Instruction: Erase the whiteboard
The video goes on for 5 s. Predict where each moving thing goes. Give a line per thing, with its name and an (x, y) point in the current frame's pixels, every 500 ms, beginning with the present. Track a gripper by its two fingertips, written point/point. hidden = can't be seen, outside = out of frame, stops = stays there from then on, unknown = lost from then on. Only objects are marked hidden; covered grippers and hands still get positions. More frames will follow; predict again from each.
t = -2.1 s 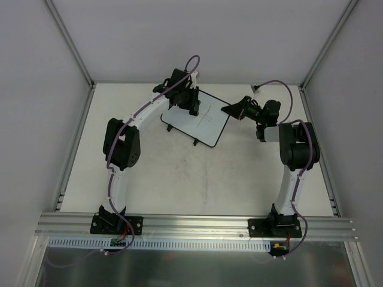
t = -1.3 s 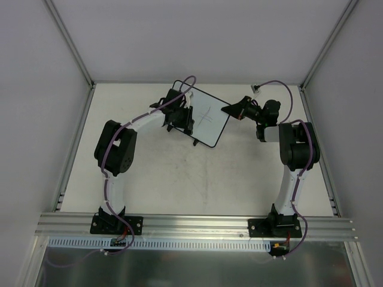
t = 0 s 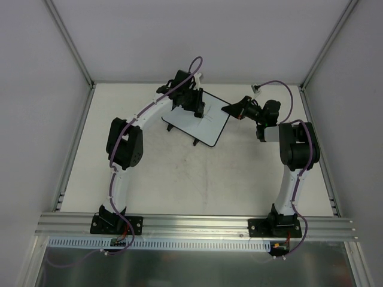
black eraser: (200, 110) (200, 114) (199, 124) (199, 130) (202, 119) (203, 105) (203, 113) (202, 129) (204, 125) (209, 109) (211, 95)
left gripper: (202, 108)/(197, 111) (203, 112)/(198, 115) (202, 122)/(197, 125) (201, 127)/(196, 131) (204, 117)/(199, 120) (205, 102)/(201, 106) (205, 111)/(201, 114) (204, 127)/(199, 130) (206, 122)/(201, 126) (211, 106)/(206, 110) (213, 93)/(209, 97)

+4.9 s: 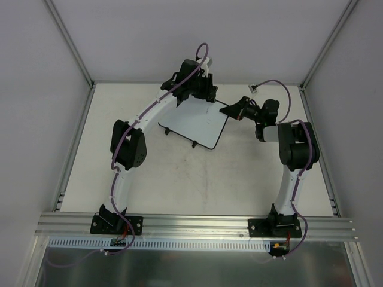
black-framed whiteboard: (194, 115) (193, 117) (193, 117) (194, 115) (195, 114) (194, 115) (193, 116) (193, 117) (191, 121) (189, 126) (189, 126)
black eraser: (212, 94) (208, 101) (207, 117) (210, 128) (205, 105) (199, 91) (207, 99) (206, 108) (190, 105) (178, 103) (191, 111)
left gripper: (214, 91)/(209, 95) (211, 99)/(206, 102) (209, 115)/(205, 118) (213, 126)/(208, 129) (208, 103)/(203, 106) (201, 88)/(196, 92) (209, 96)/(205, 100) (208, 106)/(204, 110) (192, 103)/(187, 106) (180, 101)/(176, 105) (192, 109)/(188, 113)
right gripper: (219, 109)/(220, 111) (218, 111)/(220, 113) (219, 111)/(220, 113) (220, 109)/(220, 111) (220, 108)/(221, 110) (219, 109)/(220, 111) (219, 111)/(220, 112) (218, 111)/(220, 113) (216, 113)/(218, 115) (214, 115)/(215, 117) (215, 115)/(215, 117)

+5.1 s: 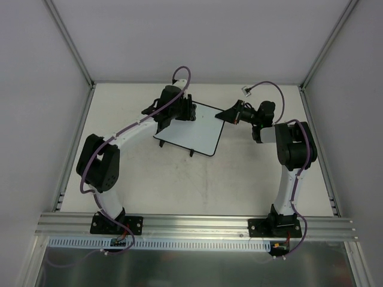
black eraser: (192, 112) (202, 110) (207, 109) (203, 105) (200, 113) (180, 117) (147, 134) (148, 157) stops
left gripper: (194, 110)/(190, 114) (204, 108)/(200, 112) (210, 107)/(205, 110) (205, 103)/(201, 107) (202, 111)/(198, 115) (182, 115)/(178, 119) (149, 131)/(145, 136) (149, 144)/(144, 157) (148, 131)/(144, 156) (146, 127)/(145, 154) (141, 126)/(146, 151)
right gripper: (215, 115)/(215, 117) (216, 115)/(217, 116) (217, 114)/(218, 116) (217, 114)/(218, 115) (217, 114)/(218, 116) (217, 114)/(218, 116) (217, 114)/(218, 116) (217, 114)/(218, 116) (222, 110)/(228, 115) (234, 103)/(248, 113) (249, 109)/(265, 126)

